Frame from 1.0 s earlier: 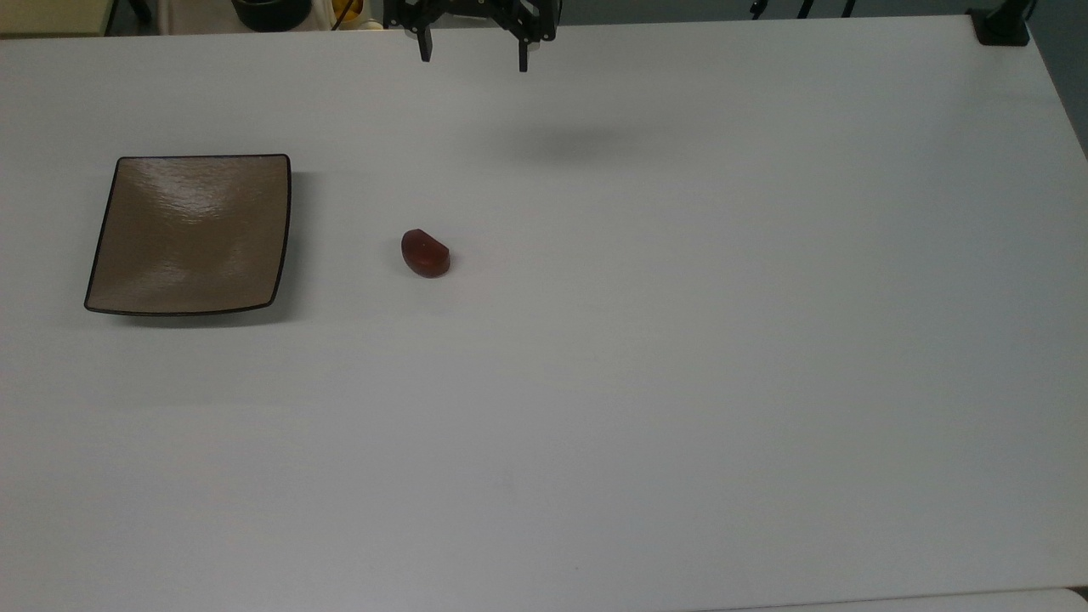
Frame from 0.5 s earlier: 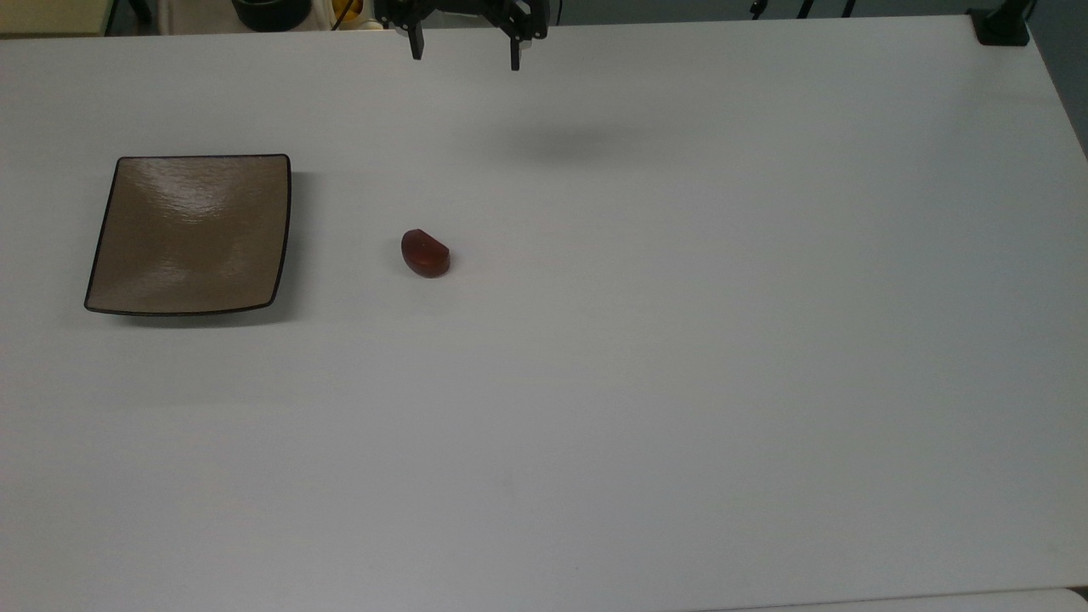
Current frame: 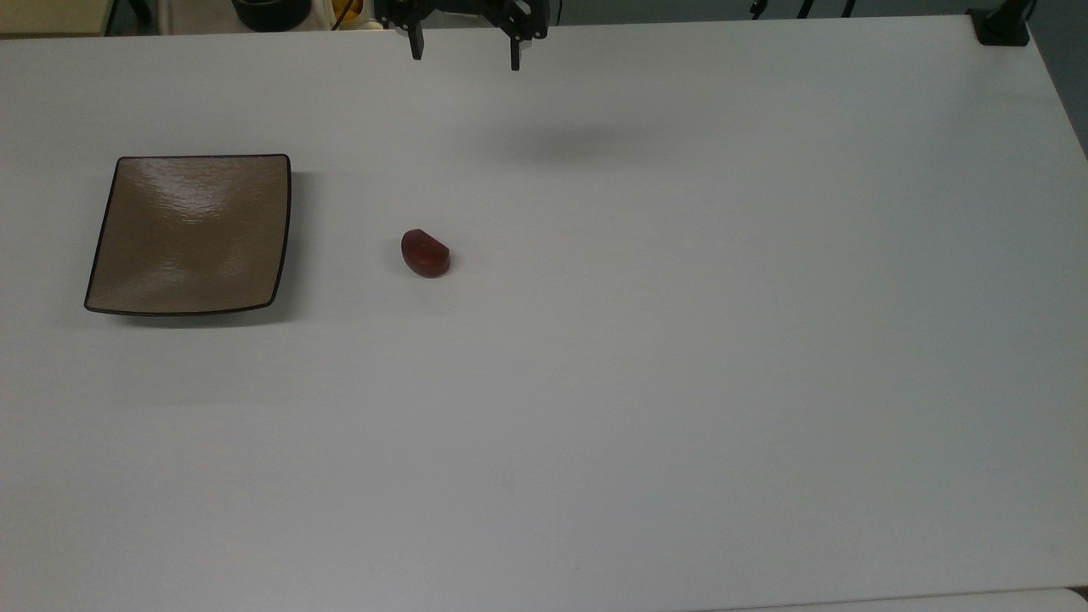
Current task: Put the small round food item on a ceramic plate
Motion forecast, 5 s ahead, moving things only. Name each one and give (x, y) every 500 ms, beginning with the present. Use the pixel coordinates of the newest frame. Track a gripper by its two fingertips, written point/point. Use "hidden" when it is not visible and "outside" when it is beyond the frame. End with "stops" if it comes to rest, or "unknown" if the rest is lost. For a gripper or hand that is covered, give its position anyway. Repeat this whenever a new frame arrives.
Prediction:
small dark red round food item: (425, 253) (425, 253) (425, 253) (425, 253) (425, 253) (425, 254) (421, 256) (370, 244) (279, 229) (211, 242) (167, 261)
gripper: (422, 54)/(511, 64) (421, 80)/(511, 75) (395, 158)/(475, 135) (390, 232)/(458, 201) (394, 263)/(455, 230) (408, 269)/(440, 249) (407, 266)/(422, 258) (369, 250)/(384, 244) (264, 227)/(276, 224) (184, 226)/(247, 220) (166, 218)/(253, 212)

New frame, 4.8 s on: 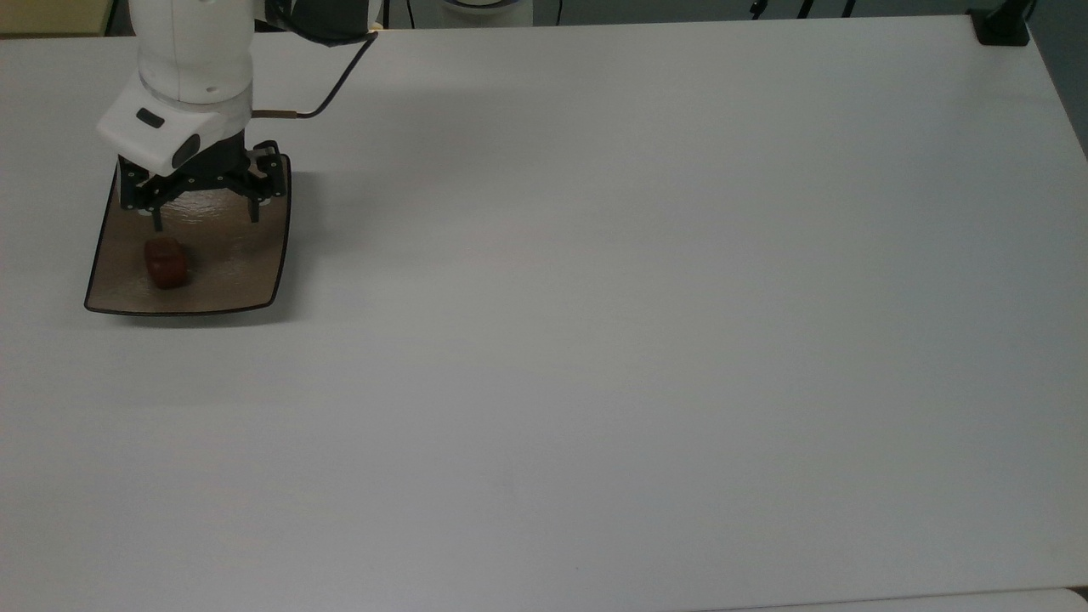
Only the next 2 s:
gripper: (163, 222)/(250, 215) (204, 153)/(292, 145) (284, 48)/(373, 30) (372, 39)/(463, 41) (400, 65)/(488, 75)

